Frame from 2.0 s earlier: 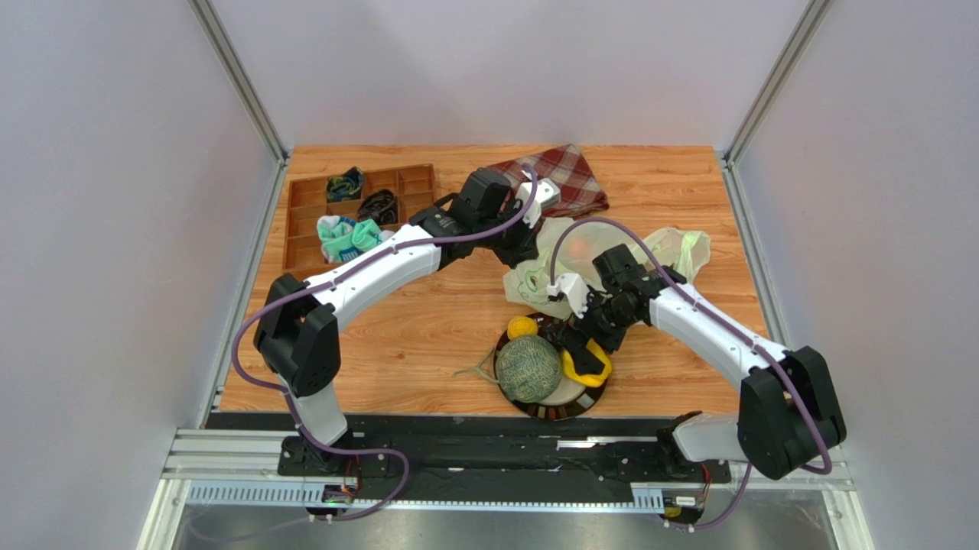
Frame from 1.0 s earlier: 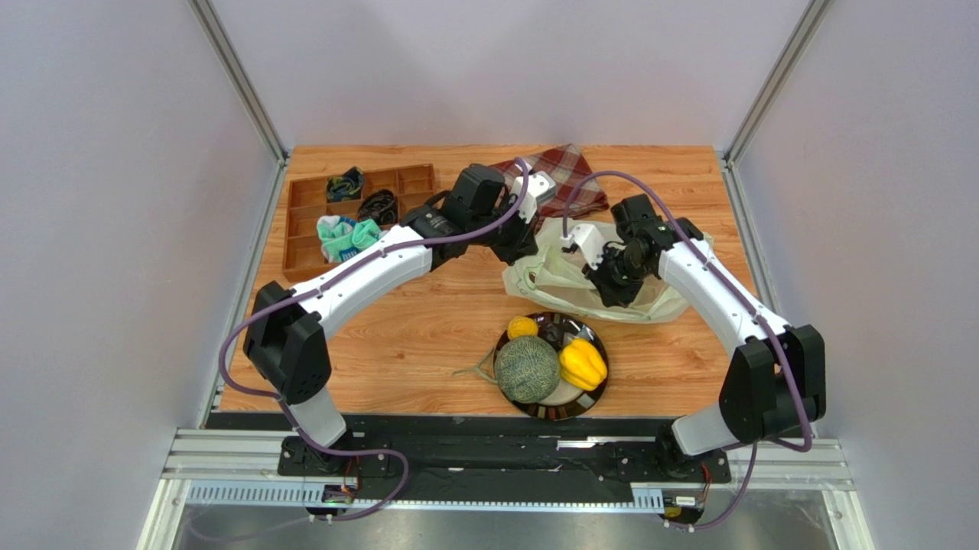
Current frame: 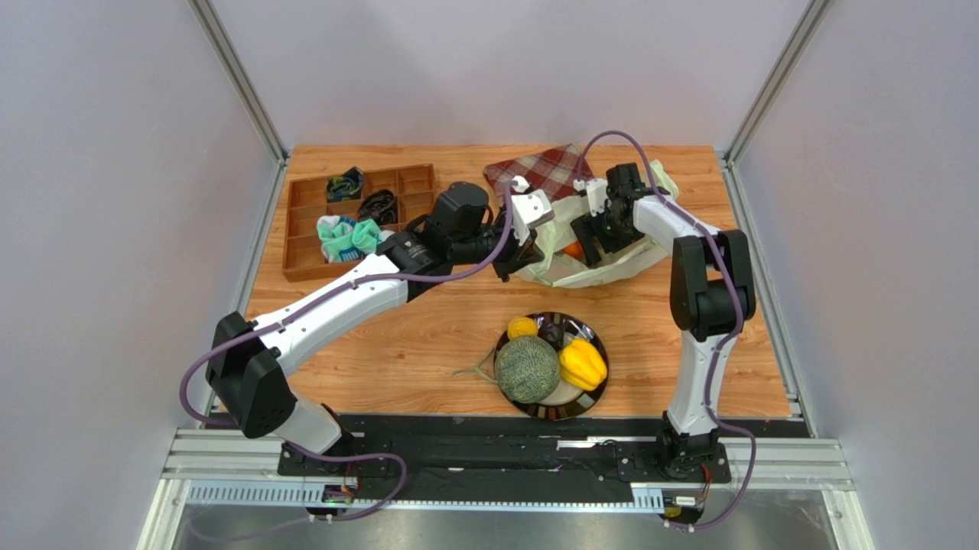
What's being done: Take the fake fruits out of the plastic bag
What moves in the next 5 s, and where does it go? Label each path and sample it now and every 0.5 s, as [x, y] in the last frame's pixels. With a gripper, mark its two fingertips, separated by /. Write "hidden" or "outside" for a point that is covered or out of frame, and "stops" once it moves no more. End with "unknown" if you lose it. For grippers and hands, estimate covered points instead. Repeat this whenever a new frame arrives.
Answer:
pale green plastic bag: [600, 235] [594, 250] [603, 248] [589, 245] [582, 234] [578, 235] [584, 241] stops
fake orange: [578, 249] hidden [584, 246] [572, 250] [581, 243] [618, 282] [578, 383] stops
robot's left gripper: [544, 257]/[544, 257] [536, 267]/[536, 267] [544, 229]/[544, 229] [544, 228]/[544, 228] [528, 219]/[528, 219] [526, 213]/[526, 213] [519, 232]/[519, 232] [519, 240]/[519, 240] stops
robot's right gripper: [591, 262]/[619, 247] [579, 289]/[601, 277] [555, 258]/[579, 239] [547, 252]/[571, 231] [569, 249]/[585, 231] [591, 291]/[604, 265] [569, 413]/[566, 383] [563, 413]/[559, 372] [579, 398]/[575, 350] [593, 288]/[603, 257] [600, 261]/[609, 244]

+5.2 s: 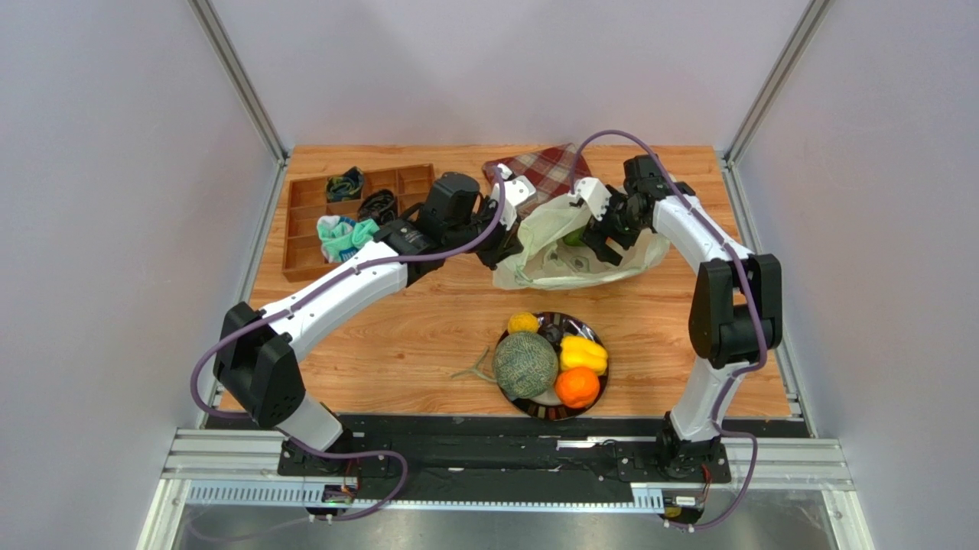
pale green plastic bag: [581, 243] [577, 242] [581, 245] [580, 259] [581, 243] [557, 231] [554, 253] [557, 269] [565, 283] [559, 284] [555, 284]
green and orange fake mango: [589, 237] [586, 233] [593, 226] [596, 249] [595, 232] [594, 219] [595, 231] [600, 257] [607, 300] [599, 306] [595, 306]
robot's left gripper: [523, 249]/[523, 249] [528, 253]/[528, 253] [522, 245]/[522, 245] [513, 225]/[513, 225] [513, 190]/[513, 190] [495, 147]/[526, 169] [544, 200]/[557, 209] [542, 221]/[554, 227] [523, 221]/[540, 230] stops
robot's right gripper: [599, 259]/[615, 228] [579, 245]/[583, 212] [589, 236]/[594, 211] [578, 263]/[589, 246] [575, 244]/[589, 229] [577, 218]/[594, 205] [576, 239]/[593, 220] [578, 249]/[596, 230] [593, 311]/[616, 283] [592, 314]/[608, 285] [596, 304]/[606, 274]

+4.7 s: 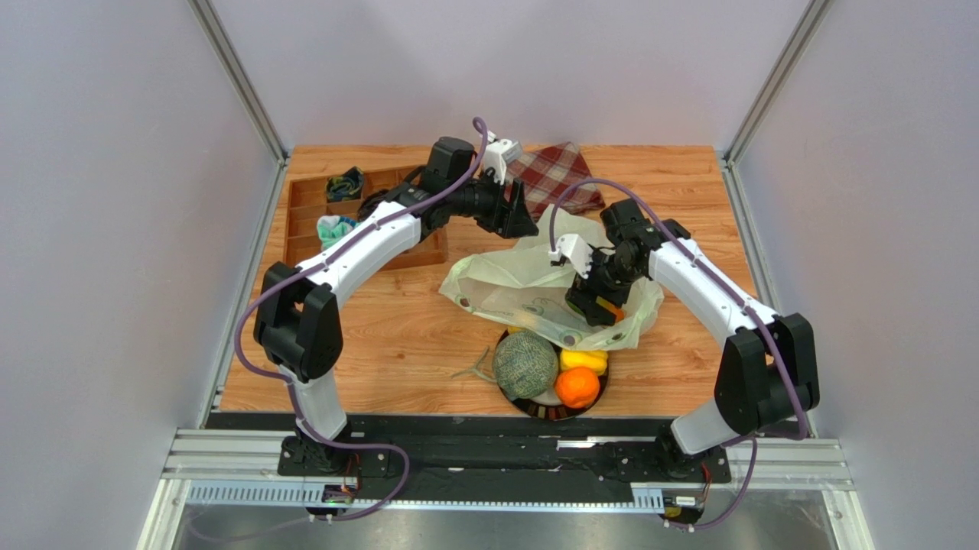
pale green plastic bag: [555, 284] [554, 284] [557, 287] [558, 280] [563, 284] [566, 284] [586, 247] [620, 247] [624, 247] stops
green and orange fake mango: [595, 307] [595, 306] [595, 309] [592, 301] [577, 272] [591, 337] [649, 265] [635, 325] [592, 321] [574, 333] [564, 334]
robot's left gripper: [521, 222]/[538, 231] [515, 217]/[533, 229] [513, 218]/[532, 230] [510, 220]/[529, 232] [513, 221]/[532, 234] [495, 227]/[514, 244] [482, 233]/[501, 253] [478, 234]/[498, 254] [478, 236]/[498, 255] [475, 237]/[496, 256] [468, 247]/[488, 266]
robot's right gripper: [591, 323]/[601, 292] [601, 296]/[614, 261] [586, 330]/[592, 298] [592, 316]/[600, 289] [577, 284]/[585, 256] [593, 356]/[595, 330] [645, 287]/[660, 269] [626, 330]/[638, 309] [606, 320]/[613, 290] [572, 349]/[583, 331] [559, 345]/[575, 329]

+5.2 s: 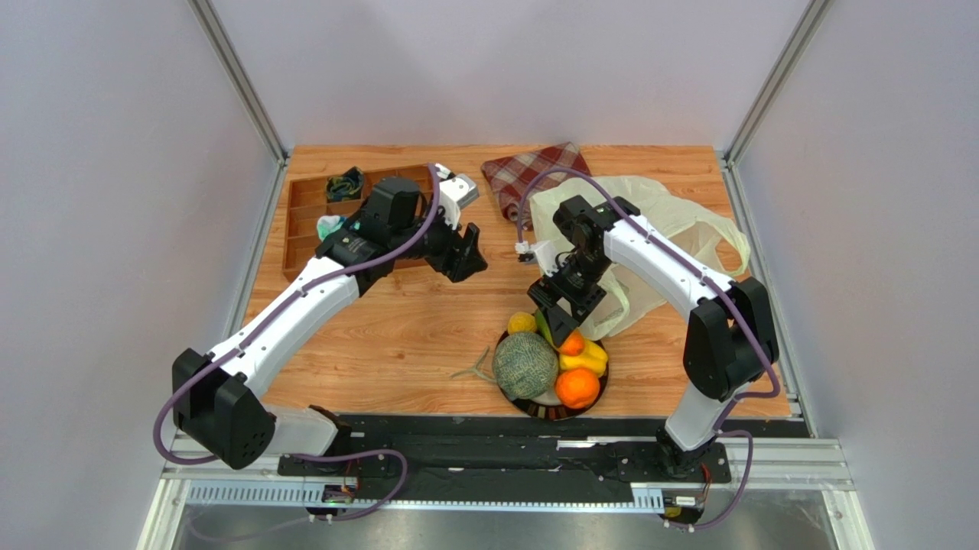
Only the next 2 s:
robot's left gripper: [465, 245]/[486, 264] [467, 243]/[487, 262] [449, 236]/[475, 258] [394, 218]/[429, 238] [381, 238]/[417, 255]
robot's right gripper: [556, 345]/[576, 325] [559, 339]/[582, 313] [583, 296]/[608, 271] [647, 212]/[682, 195] [626, 254]/[669, 242]

